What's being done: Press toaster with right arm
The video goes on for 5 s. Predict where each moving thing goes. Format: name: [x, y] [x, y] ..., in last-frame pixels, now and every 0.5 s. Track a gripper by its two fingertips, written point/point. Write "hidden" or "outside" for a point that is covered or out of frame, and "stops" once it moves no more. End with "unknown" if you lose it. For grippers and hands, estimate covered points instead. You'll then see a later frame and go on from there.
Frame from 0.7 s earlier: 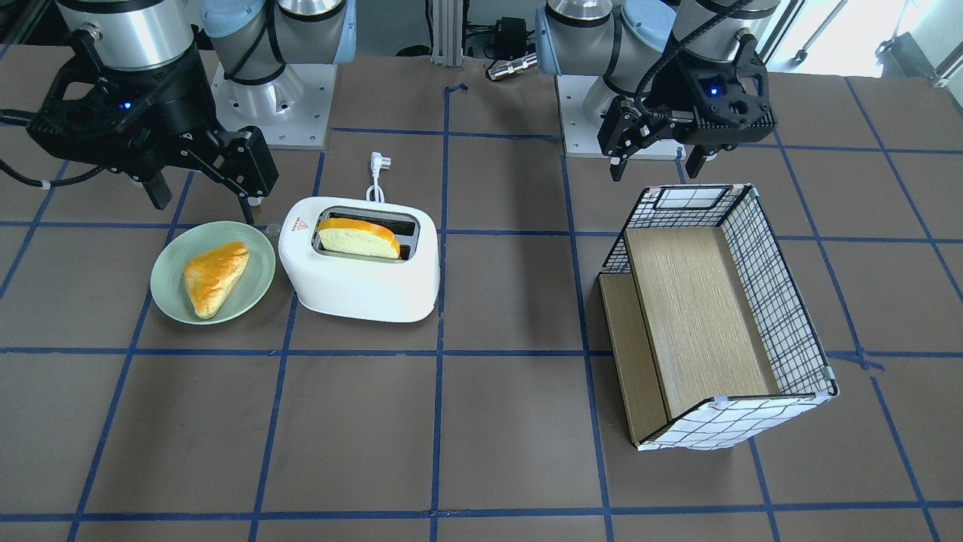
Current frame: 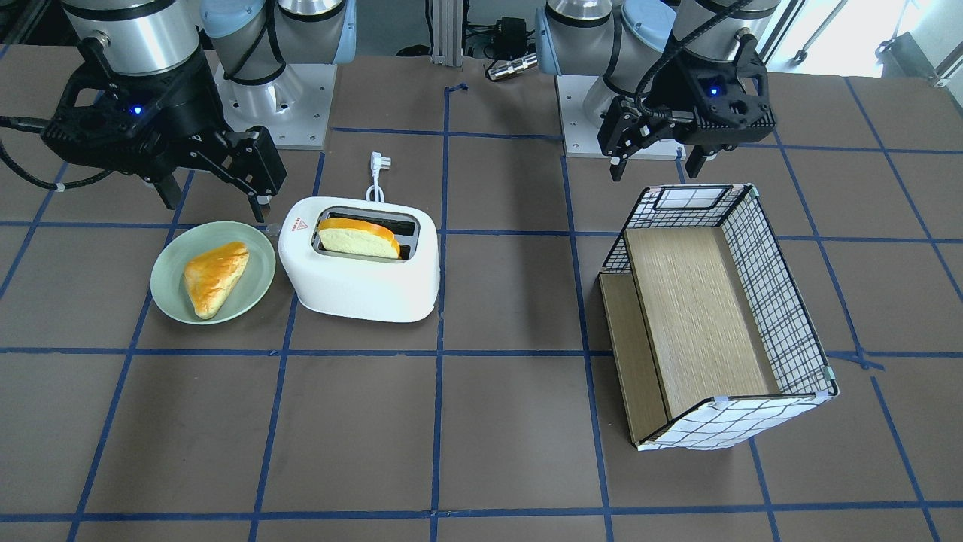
robot's right gripper: [260, 217]/[180, 205] [260, 202]/[203, 193] [223, 197]/[222, 197] [230, 203]/[229, 203] [240, 215]/[240, 215] [267, 226]/[267, 226] [275, 230]/[275, 230] [275, 234]/[275, 234] [276, 239]/[276, 239] stops

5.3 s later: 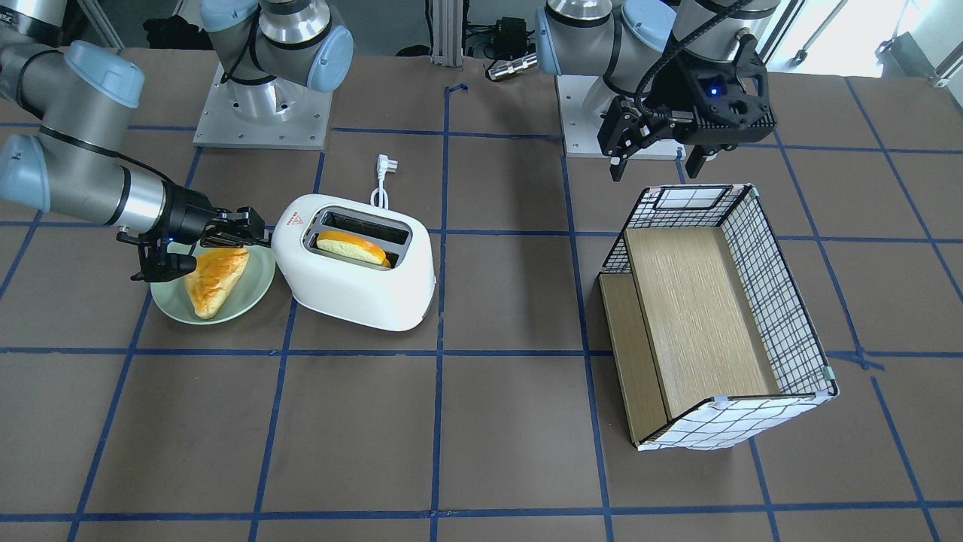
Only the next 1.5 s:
robot's right gripper: [278, 243]/[278, 243] [239, 232]/[239, 232] [192, 193]/[192, 193] [240, 163]/[240, 163]

